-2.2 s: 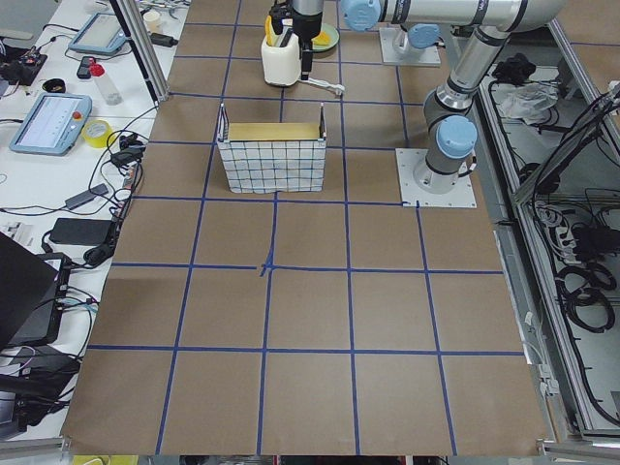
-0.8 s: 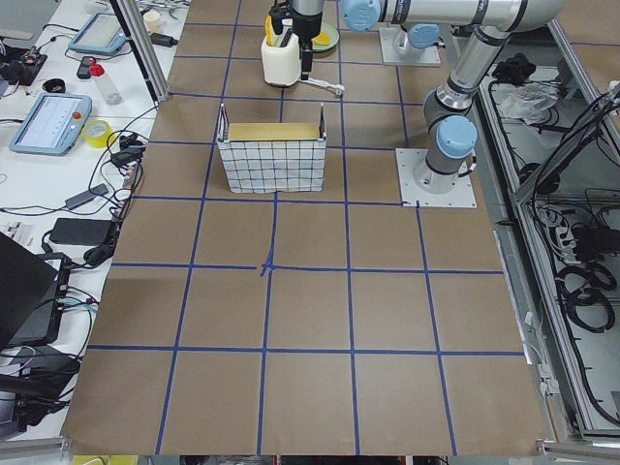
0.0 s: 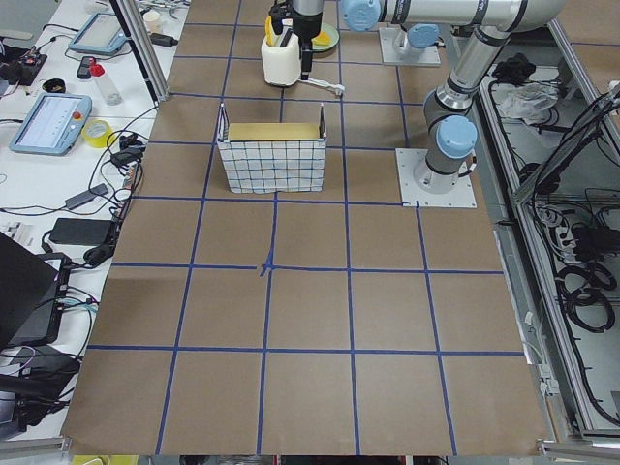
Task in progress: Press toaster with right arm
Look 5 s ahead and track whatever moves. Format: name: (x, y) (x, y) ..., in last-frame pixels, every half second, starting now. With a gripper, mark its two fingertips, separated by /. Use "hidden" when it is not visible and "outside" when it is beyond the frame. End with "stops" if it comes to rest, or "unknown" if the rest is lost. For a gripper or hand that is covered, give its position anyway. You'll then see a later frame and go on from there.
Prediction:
robot's right gripper: outside outside outside outside outside (293, 0)/(293, 0) (287, 5)/(287, 5) (281, 9)/(281, 9) (280, 15)/(280, 15) (285, 22)/(285, 22) (284, 18)/(284, 18)

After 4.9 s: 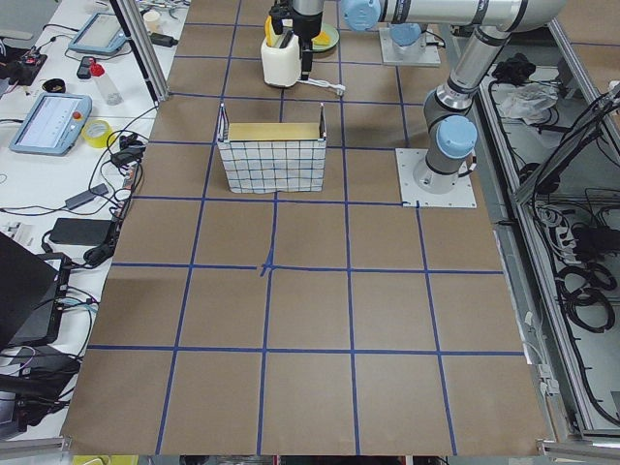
slice of toast: (271, 34) (271, 34) (271, 34) (272, 35) (273, 39) (273, 44) (274, 47) (275, 47) (273, 41) (272, 35) (271, 34)
robot's right gripper: (284, 19)/(284, 19) (286, 19)/(286, 19) (290, 18)/(290, 18) (292, 21)/(292, 21) (291, 25)/(291, 25) (291, 28)/(291, 28) (294, 33)/(294, 33) (293, 30)/(293, 30) (284, 5)/(284, 4) outside outside

